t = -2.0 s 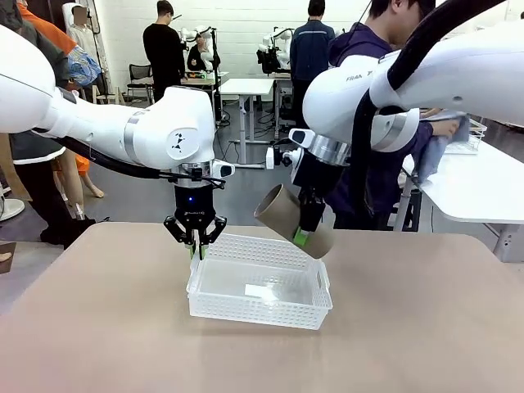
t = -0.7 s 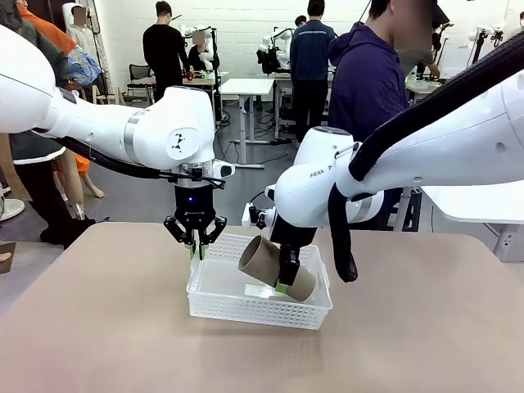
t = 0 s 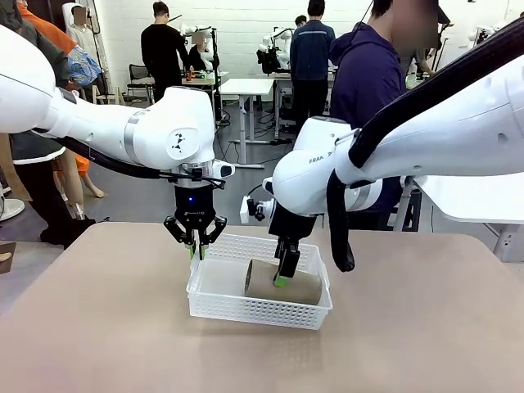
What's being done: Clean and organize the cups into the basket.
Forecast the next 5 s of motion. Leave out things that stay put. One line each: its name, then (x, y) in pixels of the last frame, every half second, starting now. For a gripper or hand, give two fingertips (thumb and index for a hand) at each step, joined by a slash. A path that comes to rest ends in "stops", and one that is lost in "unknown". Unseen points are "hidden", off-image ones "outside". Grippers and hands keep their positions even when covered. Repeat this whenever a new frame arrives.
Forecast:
mint green cup: hidden (453, 125) (450, 118) (447, 111) (449, 129) (450, 147) (443, 198) (427, 240) (414, 273) stops
blue towel: hidden (446, 143) (459, 144) (478, 153) (485, 181) (478, 181) (478, 181) (478, 181) (478, 181) (478, 181) (482, 170)
hand on the left: outside (440, 120)/(449, 121) (441, 111)/(449, 113) (443, 102)/(451, 106) (445, 117)/(455, 122) (440, 132)/(454, 137) (425, 160)/(441, 165) (431, 169)/(446, 175) (438, 173)/(453, 178) (452, 160)/(469, 154) (463, 143)/(472, 135)
hand on the right: outside outside outside (491, 141)/(505, 146) (478, 172)/(487, 180) (450, 149)/(462, 153) (431, 193)/(442, 209) (410, 224)/(406, 252) (408, 237)/(395, 268) (480, 171)/(486, 179) (493, 166)/(499, 176)
robot's right gripper: (276, 256)/(275, 281) (310, 214)/(310, 245) (402, 239)/(411, 273) (425, 250)/(436, 282) (454, 254)/(464, 287) (451, 253)/(461, 286) (451, 253)/(461, 286) (451, 253)/(461, 286) (451, 253)/(461, 286) (456, 266)/(461, 295) (438, 274)/(445, 298)

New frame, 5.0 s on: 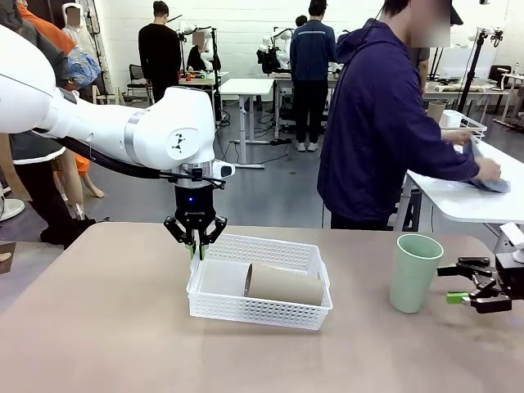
mint green cup: (414, 273) (414, 273) (414, 273) (411, 273) (412, 273) (429, 225) (439, 198) (394, 194) (337, 193) (315, 208) (303, 227)
brown cup: (435, 115) hidden hidden hidden hidden (457, 117) (457, 118) hidden hidden hidden hidden
blue towel: (482, 170) (475, 90) (455, 105) (463, 106) (467, 107) (471, 120) (474, 125) (469, 128) (462, 132) (455, 132) (448, 130)
hand on the left: (463, 143)/(472, 135) (465, 77)/(473, 69) outside outside outside (456, 108)/(474, 104) (452, 114)/(464, 109) outside outside outside outside
hand on the right: (493, 166)/(499, 176) (502, 85)/(509, 85) (467, 97)/(475, 101) outside outside (470, 113)/(481, 120) (473, 112)/(484, 118) (469, 116)/(481, 121) (464, 122)/(474, 127) (456, 120)/(466, 126) (449, 117)/(456, 123)
robot's right gripper: (438, 274)/(445, 298) (426, 267)/(436, 290) (406, 266)/(418, 290) (390, 275)/(394, 282) (391, 268)/(402, 289) (397, 233)/(411, 259) (408, 191)/(425, 220) (405, 198)/(422, 225) (329, 193)/(339, 210) (300, 223)/(307, 231) (296, 233)/(303, 245)

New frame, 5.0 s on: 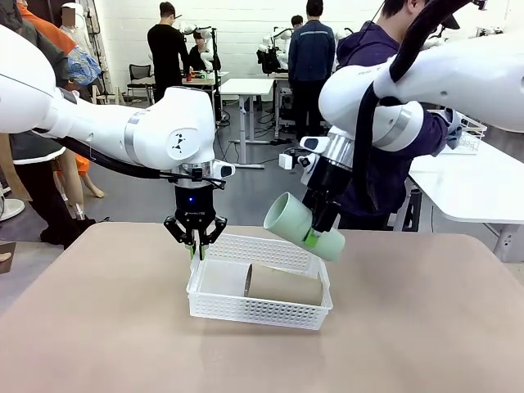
mint green cup: (303, 227) (285, 228) (279, 239) (280, 248) (280, 256) (281, 267) stops
brown cup: hidden hidden hidden hidden hidden hidden hidden (440, 116) hidden hidden (462, 121)
blue towel: (448, 130) (449, 141) (446, 147) hidden hidden hidden hidden (450, 127) (458, 126) (458, 128) (457, 134)
hand on the left: outside outside outside outside outside outside outside outside (429, 113)/(438, 113) (429, 118)/(439, 116) (436, 122)/(445, 118)
hand on the right: (449, 117)/(456, 123) outside outside outside outside outside outside (446, 111)/(459, 114) (452, 111)/(467, 113) (455, 114)/(471, 117) (455, 121)/(471, 125)
robot's right gripper: (296, 233)/(303, 245) (279, 234)/(286, 247) (272, 244)/(281, 257) (271, 254)/(280, 267) (272, 257)/(281, 270) (270, 253)/(280, 267) (284, 215)/(297, 234) (377, 203)/(395, 234) (429, 233)/(446, 263) (444, 244)/(456, 269) (465, 253)/(475, 278)

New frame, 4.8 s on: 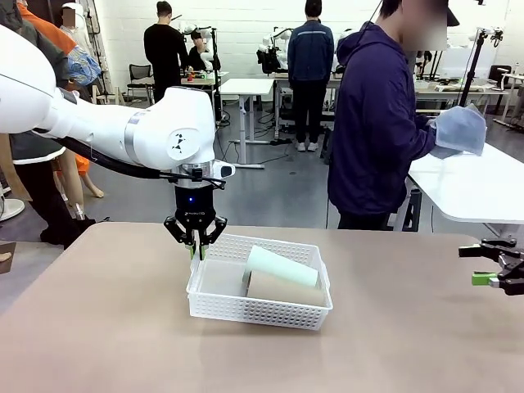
brown cup: (460, 121) (465, 120) (466, 122) (464, 121) (452, 116) (452, 147) (446, 217) (440, 286) stops
blue towel: (458, 131) (455, 138) (460, 150) (467, 164) (477, 177) (475, 179) (475, 179) (475, 179) (472, 180) (470, 180) (465, 178)
hand on the left: (434, 122)/(443, 118) (439, 122)/(449, 117) (453, 115)/(462, 116) (462, 107)/(470, 113) (447, 102)/(462, 107) (448, 123)/(479, 131) (474, 144)/(494, 146) (499, 165)/(509, 160) (468, 164)/(476, 160) (437, 163)/(442, 160) (427, 149)/(431, 144)
hand on the right: (456, 120)/(472, 124) (454, 123)/(469, 128) (458, 136)/(471, 143) (463, 150)/(475, 160) (469, 163)/(477, 171) (449, 155)/(459, 160) (434, 216)/(441, 233) (418, 277)/(423, 307) (425, 232)/(431, 252) (432, 187)/(440, 197) (451, 168)/(457, 177)
robot's right gripper: (456, 253)/(467, 277) (472, 252)/(482, 276) (469, 253)/(480, 277) (469, 253)/(480, 277) (469, 253)/(480, 277) (469, 253)/(480, 277) (469, 253)/(480, 277) (469, 253)/(480, 277) (470, 253)/(480, 277) (471, 272)/(480, 297) (457, 280)/(467, 305)

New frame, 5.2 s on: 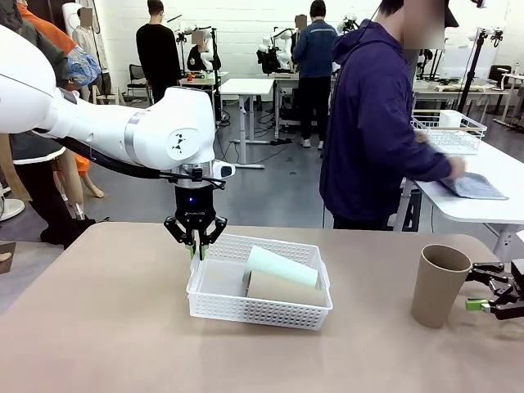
brown cup: (440, 286) (440, 286) (440, 286) (440, 286) (439, 281) (442, 249) (446, 188) (446, 178) (420, 184) (320, 205) (301, 222)
blue towel: (463, 178) (490, 103) (462, 180) (458, 180) (458, 182) (458, 184) (460, 184) (460, 184) (461, 184) (465, 184) (468, 184)
hand on the left: (425, 142)/(428, 135) (459, 90)/(469, 83) (429, 145)/(436, 142) outside outside outside outside outside outside (471, 179)/(481, 178) (444, 161)/(458, 159)
hand on the right: (460, 163)/(464, 172) (513, 101)/(519, 110) (469, 173)/(472, 182) (505, 183)/(509, 191) (504, 184)/(513, 190) (486, 185)/(499, 189) outside outside outside (490, 184)/(504, 189) (480, 174)/(494, 176)
robot's right gripper: (452, 279)/(463, 305) (439, 287)/(455, 313) (422, 288)/(440, 314) (415, 290)/(429, 311) (416, 296)/(422, 305) (419, 256)/(431, 274) (423, 186)/(432, 201) (423, 186)/(432, 201) (404, 188)/(413, 206) (321, 212)/(326, 229) (301, 232)/(305, 246)

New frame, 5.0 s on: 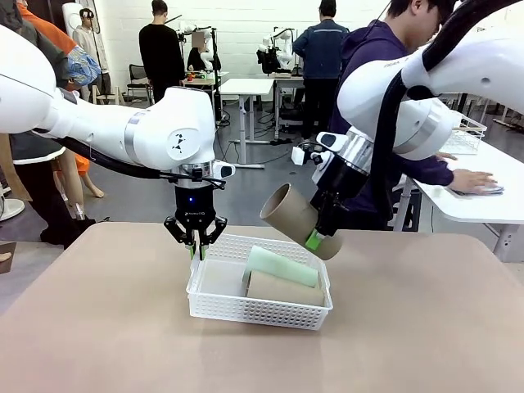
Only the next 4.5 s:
brown cup: (301, 222) (294, 234) (287, 245) (288, 252) (290, 260) stops
hand on the left: (444, 161)/(458, 159) (429, 161)/(437, 158) stops
hand on the right: (480, 174)/(494, 176) (476, 188)/(489, 196) (476, 192)/(489, 198) (475, 196)/(488, 203) stops
robot's right gripper: (301, 232)/(305, 246) (294, 244)/(298, 258) (287, 256)/(291, 269) (289, 260)/(293, 274) (292, 260)/(296, 275) (303, 221)/(308, 236) (402, 183)/(417, 209) (449, 236)/(465, 263) stops

